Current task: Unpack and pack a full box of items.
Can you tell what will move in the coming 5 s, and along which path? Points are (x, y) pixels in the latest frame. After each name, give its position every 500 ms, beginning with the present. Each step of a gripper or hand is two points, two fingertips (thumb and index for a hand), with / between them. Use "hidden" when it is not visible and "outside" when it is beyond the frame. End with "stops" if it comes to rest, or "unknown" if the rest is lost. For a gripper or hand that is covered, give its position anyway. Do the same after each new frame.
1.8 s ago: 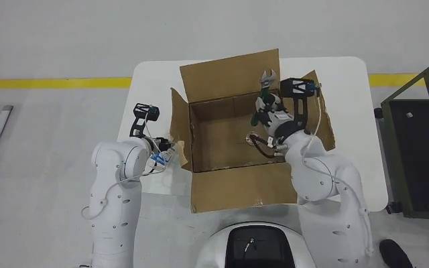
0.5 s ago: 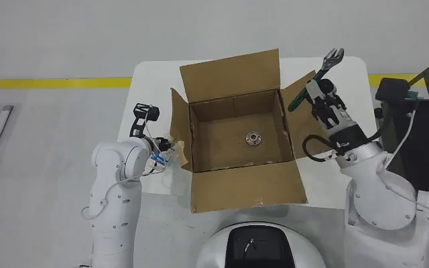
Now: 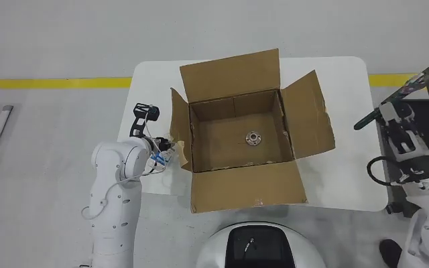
green-handled adjustable wrench: (393, 100) (366, 132) (338, 164) (325, 178) stops
robot's right gripper: (383, 105)/(384, 105) (369, 157)/(370, 157) (333, 173)/(334, 173) (325, 180)/(326, 180) (318, 180)/(329, 180) (363, 138)/(376, 141) (362, 64)/(363, 64) (266, 121)/(266, 120) (260, 124)/(261, 124) (247, 129)/(247, 129) (239, 135)/(258, 123)

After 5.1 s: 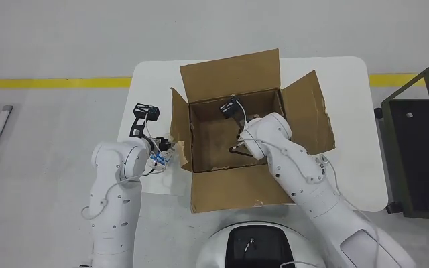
round metal flange: hidden hidden hidden hidden hidden hidden hidden hidden (233, 113) (260, 94) (329, 88)
robot's right gripper: (236, 137)/(261, 121) (237, 139)/(270, 119) (247, 136)/(261, 127) (245, 142)/(264, 130) (247, 142)/(263, 132) (248, 142)/(259, 135) (244, 136)/(250, 133) (233, 122)/(238, 120) (234, 113)/(237, 112) (240, 97)/(243, 96) (354, 67)/(358, 67)

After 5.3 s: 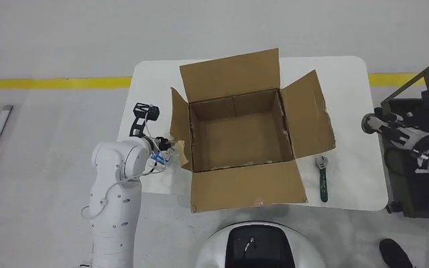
round metal flange: (369, 123) (349, 165) (344, 172) stops
robot's left gripper: (138, 135)/(177, 144) (138, 135)/(177, 144) (138, 135)/(177, 144) (138, 135)/(177, 144) (138, 135)/(177, 144) (138, 135)/(177, 144) (138, 135)/(177, 144) (138, 135)/(177, 144) (139, 134)/(177, 143) (141, 145)/(177, 161) (142, 149)/(175, 168)
robot's right gripper: (370, 120)/(376, 121) (348, 164)/(355, 163) (341, 171)/(348, 170) (337, 175)/(349, 172) (333, 157)/(372, 151) (349, 118)/(383, 112) (374, 94)/(374, 94) (378, 85)/(378, 85) stops

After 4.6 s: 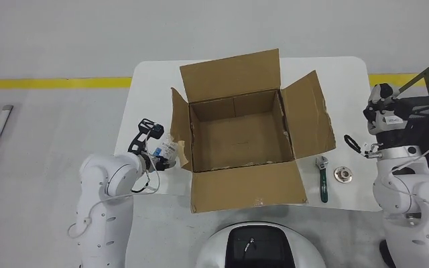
clear plastic bottle with blue and white label: (166, 150) (166, 151) (166, 150) (156, 136) (140, 93) (149, 51) (191, 45) (210, 67) (228, 90) (247, 112) (250, 131)
robot's left gripper: (142, 148)/(177, 164) (142, 149)/(174, 168) (145, 150)/(174, 166) (152, 155)/(167, 162) (115, 109)/(137, 112) (141, 70)/(164, 75) (181, 67)/(204, 74) (186, 71)/(208, 78) (231, 128)/(250, 137) (232, 131)/(252, 139) (240, 150)/(260, 156)

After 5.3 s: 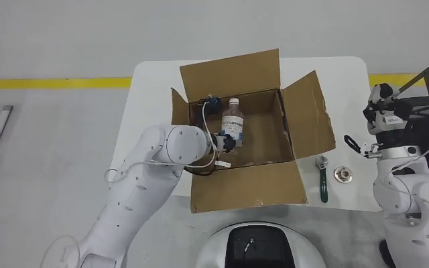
clear plastic bottle with blue and white label: (233, 124) (230, 129) (226, 131) (226, 132) (231, 140) (232, 142) (232, 142) (234, 141) (241, 137) stops
open cardboard box: (244, 131) (244, 131) (241, 130) (240, 129) (240, 129) (240, 129) (240, 129) (243, 129) (250, 125) stops
robot's left gripper: (222, 142)/(241, 143) (221, 146)/(239, 146) (218, 149)/(236, 148) (216, 147)/(234, 147) (212, 149)/(241, 147) (216, 138)/(257, 143) (220, 129)/(263, 151) (218, 132)/(260, 155) (218, 132)/(260, 155) (208, 124)/(251, 146) (173, 121)/(217, 131)
robot's right gripper: (378, 85)/(378, 85) (378, 85)/(378, 85) (378, 85)/(378, 85) (378, 85)/(378, 85) (376, 85)/(379, 85) (343, 90)/(392, 87) (306, 104)/(330, 109) (304, 107)/(313, 111) (328, 110)/(328, 111) (337, 97)/(356, 107) (357, 118)/(421, 100)

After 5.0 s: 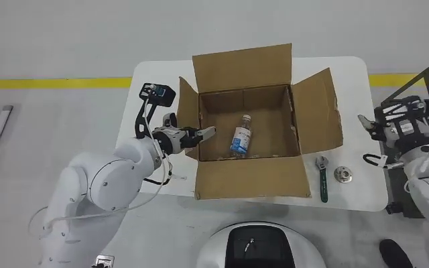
robot's right gripper: (357, 118)/(421, 100) (371, 120)/(385, 114) (347, 141)/(347, 141) (334, 158)/(335, 158) (336, 160)/(337, 160) (331, 183)/(334, 183) (319, 182)/(336, 182) (316, 183)/(332, 183) (315, 182)/(329, 182) stops

